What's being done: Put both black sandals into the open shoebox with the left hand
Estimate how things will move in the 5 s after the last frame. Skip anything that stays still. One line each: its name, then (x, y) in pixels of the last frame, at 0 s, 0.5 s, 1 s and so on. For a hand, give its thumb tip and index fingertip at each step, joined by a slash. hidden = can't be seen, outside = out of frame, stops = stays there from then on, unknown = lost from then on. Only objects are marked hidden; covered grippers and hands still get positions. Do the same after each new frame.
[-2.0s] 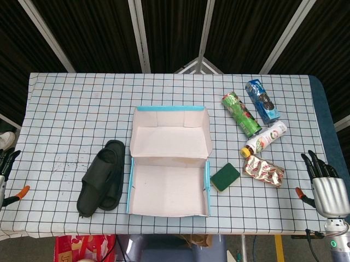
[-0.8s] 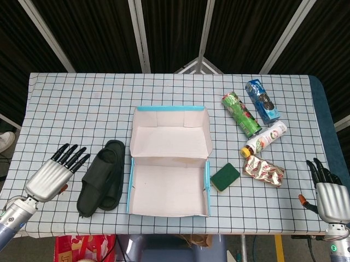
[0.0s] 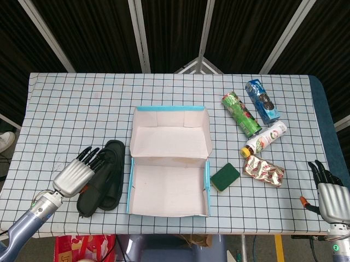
black sandal: (97, 182) (96, 183) (89, 174) (107, 140) (156, 158) (172, 166) (176, 175) (172, 174) (168, 176) (162, 178) (162, 177)
open shoebox with blue edges: (170, 162) (170, 162) (170, 162) (170, 162) (170, 162) (170, 162) (170, 162) (170, 162) (167, 162) (160, 163) (160, 162)
left hand: (87, 187)/(105, 161) (90, 187)/(108, 163) (82, 178)/(100, 157) (103, 152)/(129, 140) (143, 169)/(181, 181) (162, 176)/(199, 185) (168, 183)/(203, 192) (166, 182)/(199, 189) (164, 184)/(195, 193) (160, 184)/(191, 192) (161, 182)/(193, 188)

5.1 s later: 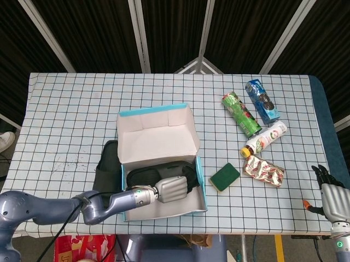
black sandal: (162, 176) (169, 174) (172, 174) (173, 174) (173, 174) (173, 174) (173, 174) (175, 174) stops
open shoebox with blue edges: (160, 162) (165, 160) (167, 160) (167, 160) (167, 160) (167, 160) (167, 160) (172, 159) (177, 158) stops
left hand: (162, 182)/(194, 187) (168, 177)/(206, 179) (171, 176)/(211, 180) (161, 179)/(193, 189) (141, 179)/(162, 181) (119, 178)/(129, 168) (115, 174)/(123, 161) (123, 166)/(132, 153) (126, 162)/(136, 149) (111, 175)/(121, 155) (89, 196)/(101, 165)

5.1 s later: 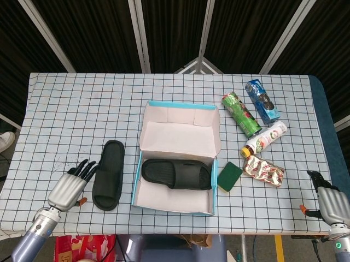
black sandal: (108, 176) (108, 176) (108, 176) (108, 176) (103, 169) (120, 154) (152, 157) (179, 188) (176, 193) (171, 197) (172, 196)
left hand: (86, 199)/(98, 166) (96, 197)/(108, 167) (101, 197)/(114, 167) (102, 197)/(115, 170) (99, 190)/(108, 166) (112, 182)/(127, 163) (134, 183)/(157, 181) (149, 195)/(174, 218) (147, 195)/(170, 218) (145, 199)/(166, 221) (152, 200)/(171, 220)

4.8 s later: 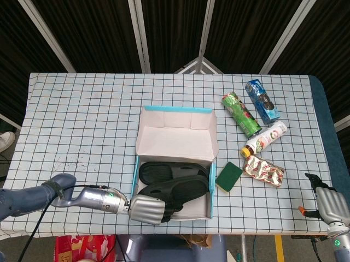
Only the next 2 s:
black sandal: (174, 176) (174, 176) (174, 172) (176, 167) (176, 167)
black sandal: (172, 195) (173, 196) (174, 189) (176, 186) (177, 189)
open shoebox with blue edges: (175, 163) (175, 164) (175, 158) (177, 152) (177, 152)
left hand: (150, 199)/(170, 219) (155, 201)/(174, 220) (155, 195)/(178, 212) (155, 192)/(184, 208) (151, 191)/(183, 208)

